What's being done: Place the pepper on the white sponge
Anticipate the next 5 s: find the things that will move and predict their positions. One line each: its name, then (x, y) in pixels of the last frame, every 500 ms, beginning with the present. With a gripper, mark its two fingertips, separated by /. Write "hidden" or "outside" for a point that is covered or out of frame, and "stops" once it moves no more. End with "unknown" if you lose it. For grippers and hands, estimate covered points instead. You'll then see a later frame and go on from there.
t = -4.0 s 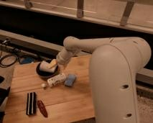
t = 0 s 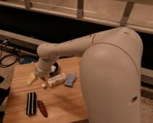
robot's right gripper: (29, 86)/(46, 81) (26, 90)/(44, 84) (23, 94)/(41, 87) (27, 97)/(44, 91) (30, 104)/(48, 100) (28, 104)/(46, 99) (26, 107)/(43, 101) (27, 107)/(44, 100) (27, 109)/(44, 102) (30, 110)/(47, 103) (32, 110)/(48, 104)

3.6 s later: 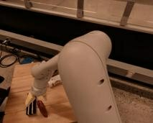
dark red pepper: (42, 109) (42, 109) (42, 109) (42, 109) (42, 109) (41, 109) (45, 105) (48, 100) (52, 95) (55, 91) (59, 86)
robot's right gripper: (27, 107)/(44, 101) (27, 109)/(45, 102) (30, 110)/(47, 103) (32, 110)/(48, 105) (38, 110)/(44, 107) (40, 109)/(41, 109) (40, 104)/(41, 104) (41, 90)/(42, 90) (46, 81)/(50, 81) (42, 80)/(49, 80) (45, 74)/(50, 74)

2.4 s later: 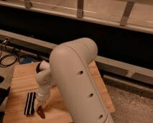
dark red pepper: (40, 110) (44, 106) (47, 101) (51, 96) (55, 92) (58, 87) (62, 82) (66, 78) (69, 73) (68, 73) (66, 73)
robot's right gripper: (40, 110)/(41, 109) (40, 106)/(41, 106) (40, 93)/(41, 93) (47, 82)/(49, 82) (42, 80)/(48, 80) (41, 77)/(50, 76) (48, 72)/(50, 72) (54, 72)/(56, 72) (68, 71)/(69, 71) (68, 72)/(69, 72) (66, 72)/(67, 73)

